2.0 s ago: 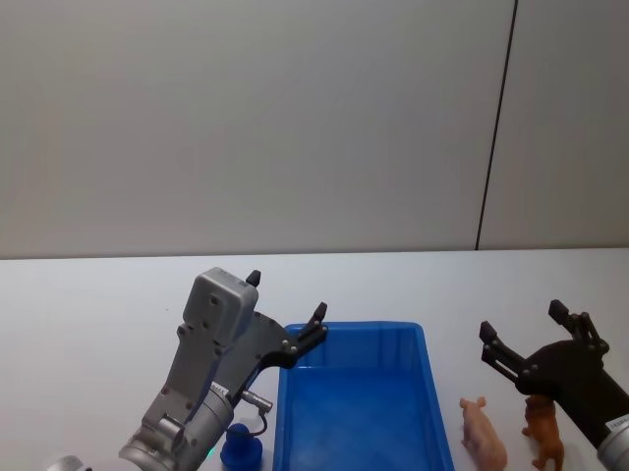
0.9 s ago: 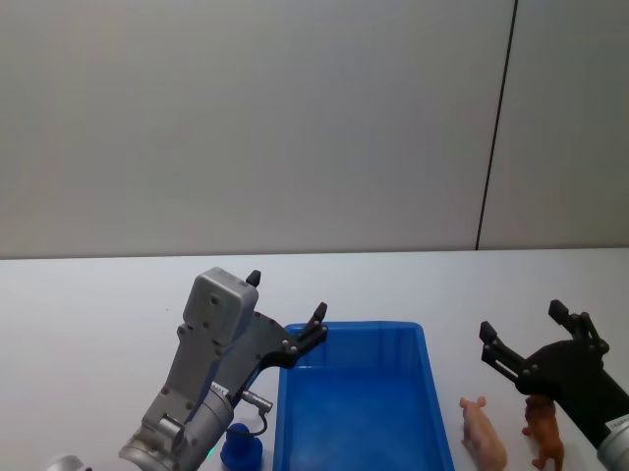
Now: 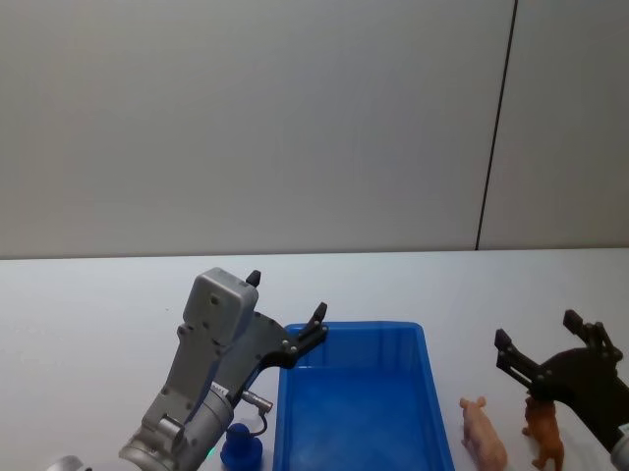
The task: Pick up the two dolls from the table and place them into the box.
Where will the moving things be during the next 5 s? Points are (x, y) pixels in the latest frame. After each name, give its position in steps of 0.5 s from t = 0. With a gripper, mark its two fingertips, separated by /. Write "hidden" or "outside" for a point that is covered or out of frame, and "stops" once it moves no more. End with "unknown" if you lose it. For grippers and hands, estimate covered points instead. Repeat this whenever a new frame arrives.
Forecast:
brown toy lion: (542, 428) (542, 428) (542, 428) (542, 428) (542, 428) (522, 410) (489, 381) (457, 351) (437, 370) (422, 401) (406, 432)
robot's right gripper: (499, 336)/(563, 317) (514, 364)/(579, 347) (521, 398)/(585, 383) (518, 430)/(582, 415) (522, 443)/(564, 433) (531, 436)/(549, 432) (521, 389)/(540, 384) (465, 365)/(482, 358) (402, 376)/(419, 368) (377, 381)/(418, 360) (408, 373)/(467, 349)

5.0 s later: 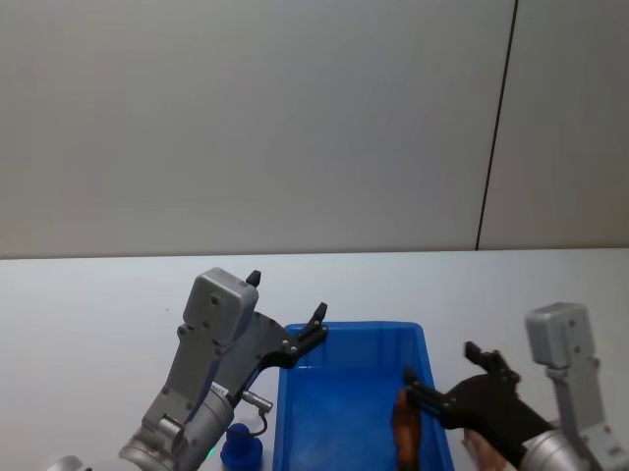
pink toy pig: (484, 437) (484, 437) (484, 437) (484, 437) (484, 430) (472, 403) (439, 361) (380, 382) (344, 412) stops
robot's right gripper: (408, 373)/(467, 349) (457, 391)/(519, 372) (466, 426)/(528, 409) (462, 451)/(516, 436) (471, 448)/(498, 440) (475, 415)/(498, 408) (439, 367)/(462, 358) (391, 359)/(424, 346) (385, 354)/(443, 333) (443, 346)/(507, 330) (483, 349)/(551, 336)

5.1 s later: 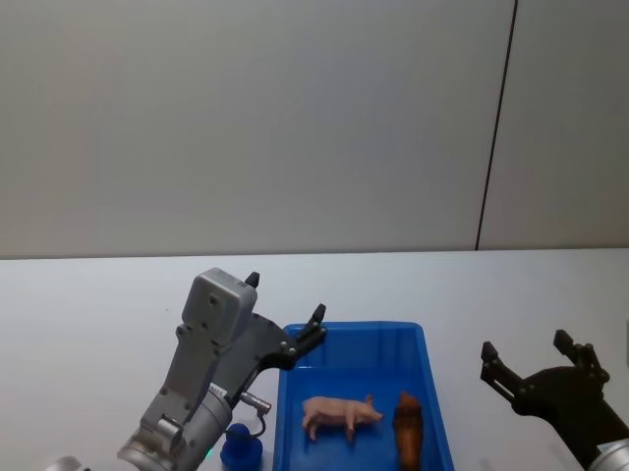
blue toy duck: (241, 448) (241, 448) (241, 448) (241, 448) (241, 448) (241, 448) (241, 449) (242, 444) (243, 417) (245, 391) (285, 420)
robot's left gripper: (254, 278)/(316, 309) (231, 299)/(294, 328) (206, 328)/(267, 355) (203, 356)/(261, 385) (200, 384)/(255, 414) (207, 400)/(259, 432) (215, 411)/(262, 441) (231, 421)/(255, 437) (242, 418)/(255, 427) (236, 368)/(245, 374) (260, 329)/(268, 335)
robot's right gripper: (486, 349)/(555, 336) (496, 350)/(565, 338) stops

